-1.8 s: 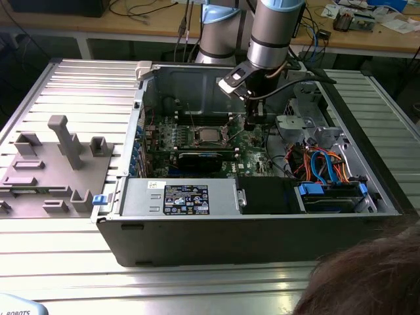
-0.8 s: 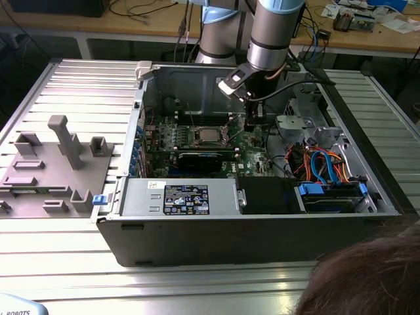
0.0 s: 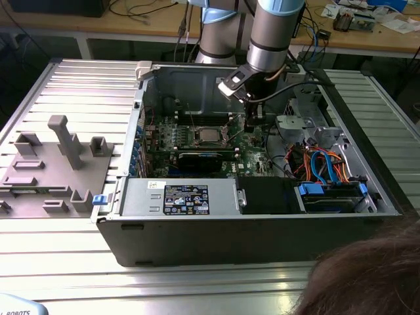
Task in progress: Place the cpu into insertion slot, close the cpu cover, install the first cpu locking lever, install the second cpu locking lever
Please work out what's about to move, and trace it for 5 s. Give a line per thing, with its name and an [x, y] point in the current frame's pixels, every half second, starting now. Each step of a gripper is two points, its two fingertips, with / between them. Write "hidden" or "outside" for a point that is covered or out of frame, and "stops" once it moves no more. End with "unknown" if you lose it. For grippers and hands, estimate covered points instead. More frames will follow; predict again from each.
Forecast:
gripper: [247, 132]/[247, 131] [247, 132]/[247, 132] [247, 132]/[247, 132] [247, 133]/[247, 133] [248, 130]/[248, 130] [248, 126]/[248, 126] [246, 126]/[246, 126] [245, 126]/[245, 126] [242, 126]/[242, 126] [239, 126]/[239, 126] [237, 126]/[237, 126]

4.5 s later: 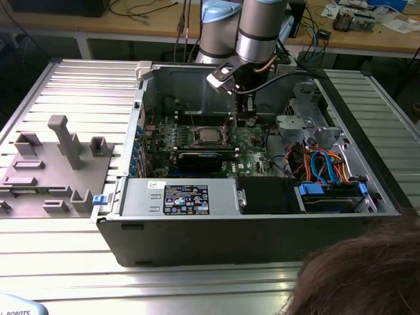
metal CPU socket cover: [229, 127] [228, 126] [226, 126] [225, 126] [224, 126] [222, 126] [220, 126] [218, 126] stops
gripper: [239, 126]/[239, 126] [237, 126]/[237, 126] [234, 126]/[234, 126] [232, 126]/[232, 126] [230, 126]/[230, 126] [227, 126]/[227, 126] [225, 126]/[225, 126] [222, 127]/[222, 127] [219, 128]/[219, 127] [218, 128]/[218, 128] [216, 128]/[216, 128]

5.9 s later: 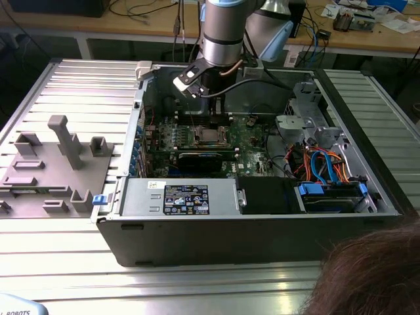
gripper: [212, 129]/[212, 128] [211, 129]/[211, 129] [209, 129]/[209, 129] [208, 129]/[208, 129] [207, 129]/[207, 129] [205, 131]/[205, 131] [205, 132]/[205, 132] stops

